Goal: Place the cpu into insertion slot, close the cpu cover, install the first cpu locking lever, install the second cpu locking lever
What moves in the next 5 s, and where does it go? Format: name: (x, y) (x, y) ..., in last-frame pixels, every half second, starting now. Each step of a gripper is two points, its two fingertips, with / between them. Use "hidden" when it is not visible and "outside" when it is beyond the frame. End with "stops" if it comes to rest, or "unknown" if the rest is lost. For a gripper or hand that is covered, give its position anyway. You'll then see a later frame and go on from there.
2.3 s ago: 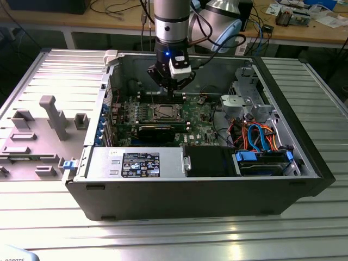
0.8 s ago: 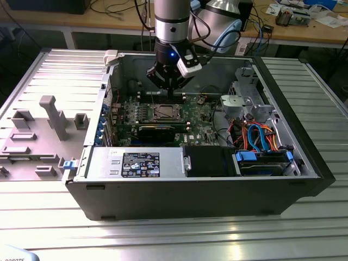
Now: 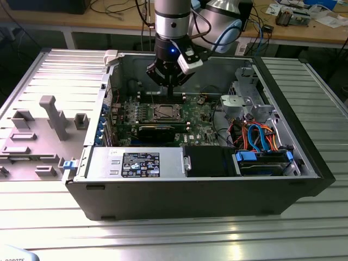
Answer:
gripper: (170, 101)/(170, 101) (166, 100)/(166, 100) (159, 100)/(159, 100) (149, 100)/(149, 100) (145, 99)/(145, 99) (145, 96)/(145, 96) (146, 95)/(145, 95) (148, 95)/(147, 95) stops

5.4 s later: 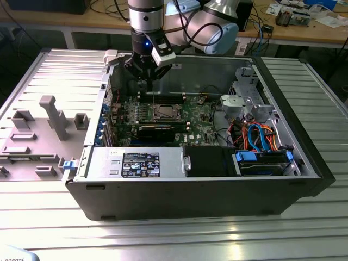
metal CPU locking lever: (153, 97) (154, 97) (157, 98) (163, 99) stops
gripper: (151, 95)/(150, 95) (151, 95)/(151, 95) (153, 95)/(152, 95) (154, 95)/(154, 95) (155, 95)/(155, 95) (156, 95)/(156, 95) (157, 95)/(157, 95) (159, 96)/(158, 96) (160, 96)/(160, 96) (162, 97)/(161, 97) (163, 97)/(163, 97)

